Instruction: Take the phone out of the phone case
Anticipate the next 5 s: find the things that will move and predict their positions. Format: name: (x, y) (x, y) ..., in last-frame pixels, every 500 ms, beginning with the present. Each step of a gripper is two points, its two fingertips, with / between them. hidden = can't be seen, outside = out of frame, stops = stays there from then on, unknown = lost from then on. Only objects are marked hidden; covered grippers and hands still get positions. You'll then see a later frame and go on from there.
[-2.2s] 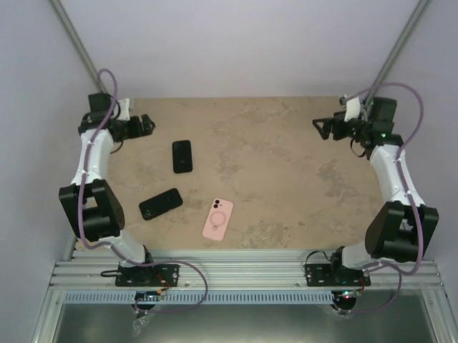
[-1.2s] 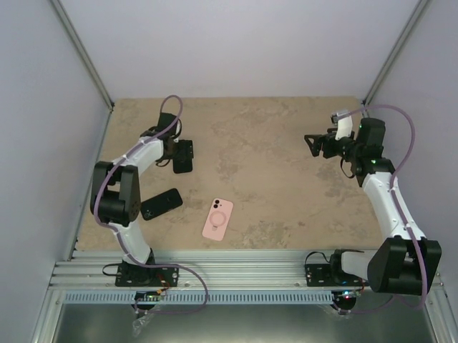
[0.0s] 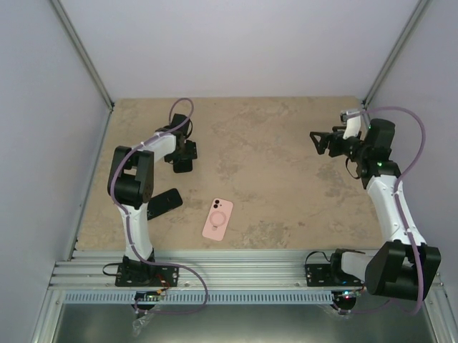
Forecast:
blue phone with black screen: (182, 156) (195, 156) (221, 165) (236, 181) (238, 195) (239, 201) (241, 200) (243, 197) (244, 198) (247, 186) (251, 147)
black phone case: (182, 156) (195, 156) (221, 165) (236, 181) (238, 195) (239, 201) (241, 200) (243, 197) (244, 198) (247, 186) (251, 147)
robot's left gripper: (174, 157)/(192, 155) (185, 146)/(203, 146) (219, 151)/(230, 158) (235, 176)/(239, 186) (238, 191)/(241, 201) (242, 197)/(242, 206) (241, 189)/(241, 202) (222, 180)/(225, 202) (227, 191)/(228, 200) (232, 186)/(232, 188) (237, 152)/(238, 154)
robot's right gripper: (311, 134)/(333, 129) (304, 135)/(321, 121) (290, 153)/(301, 123) (268, 182)/(263, 150) (260, 194)/(251, 175) (257, 198)/(252, 189) (257, 197)/(256, 194) (259, 198)/(258, 195) (258, 200)/(257, 197) (262, 183)/(261, 165) (267, 150)/(267, 136)

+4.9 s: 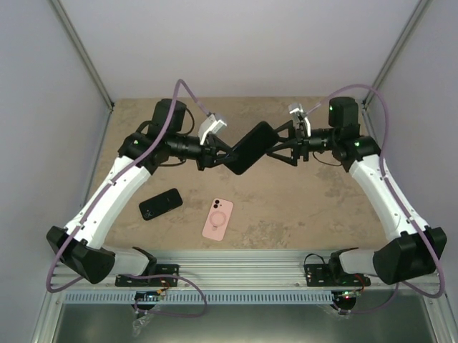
blue phone with black screen: (251, 148) (253, 143) (252, 140) (250, 141) (250, 146) (252, 146) (255, 143) (256, 142) (257, 140) (257, 140) (254, 143)
black phone case: (251, 148) (253, 143) (252, 140) (250, 141) (250, 146) (252, 146) (255, 143) (256, 142) (257, 140) (257, 140) (254, 143)
robot's left gripper: (236, 155)/(237, 157) (241, 150)/(242, 151) (236, 149)/(236, 150) (217, 140)/(221, 150) (221, 151)/(223, 163) (229, 160)/(229, 168) (230, 160)/(231, 168) (233, 162)/(233, 166) (232, 159)/(232, 161) stops
robot's right gripper: (268, 152)/(268, 136) (261, 135)/(260, 131) (257, 132)/(257, 132) (257, 129)/(256, 128) (256, 138)/(255, 137) (260, 137)/(260, 136) stops

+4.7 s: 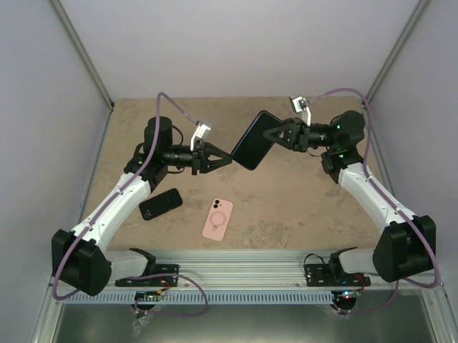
blue phone with black screen: (257, 140) (251, 146) (247, 158) (246, 164) (241, 152) (235, 135) (222, 126) (215, 125) stops
black phone case: (257, 140) (251, 146) (247, 158) (246, 164) (241, 152) (235, 135) (222, 126) (215, 125) stops
robot's left gripper: (231, 158)/(231, 160) (230, 159)/(230, 161) (235, 165)/(236, 169) (239, 168)/(239, 172) (236, 160)/(237, 160) (228, 142)/(228, 142) (214, 129)/(216, 129) stops
robot's right gripper: (263, 134)/(263, 133) (257, 140)/(256, 138) (251, 153)/(251, 152) (250, 159)/(249, 158) (249, 153)/(247, 149) (252, 132)/(260, 120) (236, 142)/(252, 121) (217, 150)/(232, 130) (214, 144)/(225, 128) (216, 141)/(223, 127) (219, 132)/(220, 131)

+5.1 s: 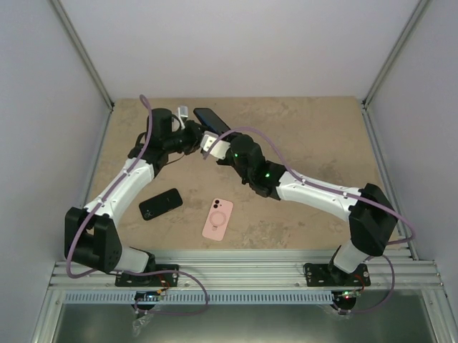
blue phone with black screen: (215, 126) (215, 126) (215, 124) (241, 92) (259, 113) (259, 134) (250, 145) (247, 150) stops
black phone case: (215, 126) (215, 128) (213, 129) (210, 134) (215, 138) (222, 148) (218, 145) (215, 144) stops
robot's left gripper: (213, 132)/(214, 131) (214, 133)/(215, 132) (214, 133)/(216, 132) (207, 143)/(208, 142) (210, 146)/(212, 145) (217, 154)/(219, 153) (213, 151)/(215, 150) (210, 150)/(211, 149) stops
robot's right gripper: (219, 132)/(220, 131) (222, 132)/(223, 130) (225, 130)/(226, 128) (252, 100)/(253, 99) (269, 122)/(270, 121) (263, 140)/(264, 139) (252, 150)/(252, 149) (245, 156)/(247, 153) (242, 159)/(244, 153) (240, 162)/(243, 154) (236, 166)/(241, 153)

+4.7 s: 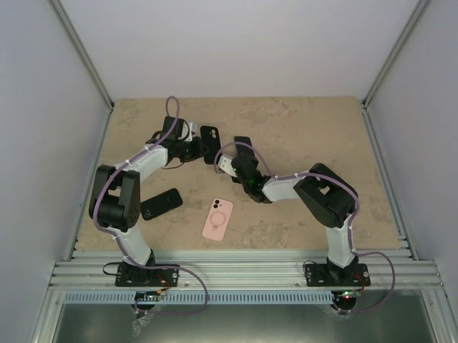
black phone case: (211, 145) (213, 147) (216, 149) (222, 150) (229, 150) stops
robot's left gripper: (207, 151)/(208, 150) (207, 152)/(208, 151) (211, 159)/(212, 159) (215, 160)/(217, 160) (225, 155)/(226, 155) (224, 158)/(227, 156) (212, 155)/(226, 150) (191, 152)/(214, 151) (167, 175)/(187, 189) (153, 191)/(168, 209) (142, 200)/(154, 218)
robot's right gripper: (237, 165)/(242, 154) (234, 168)/(242, 151) (244, 155)/(259, 135) (252, 150)/(269, 132) (257, 145)/(275, 127) (259, 148)/(277, 130) (259, 148)/(277, 130) (265, 143)/(284, 125) (268, 141)/(288, 122) (266, 144)/(284, 125) (264, 147)/(282, 128)

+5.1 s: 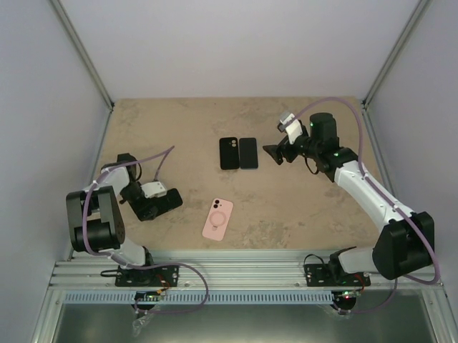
black phone in case: (160, 204) (165, 202) (171, 200) (176, 199) (178, 198) (179, 197) (180, 195) (189, 186) (208, 183) (221, 183) (223, 181)
robot's left gripper: (142, 200)/(153, 218) (143, 201)/(152, 217) (148, 197)/(156, 212) (160, 192)/(168, 206) (162, 196)/(170, 211) (170, 188)/(178, 208) (172, 188)/(178, 205) (178, 180)/(185, 195) (199, 181)/(206, 193) (214, 185)/(221, 193) (215, 183)/(222, 189)
robot's right gripper: (264, 148)/(282, 129) (263, 150)/(280, 131) (263, 162)/(278, 142) (258, 170)/(269, 146) (255, 173)/(265, 149) (255, 173)/(265, 149) (255, 174)/(265, 150) (245, 185)/(250, 158) (230, 194)/(227, 172) (226, 192)/(222, 180) (228, 186)/(227, 183)

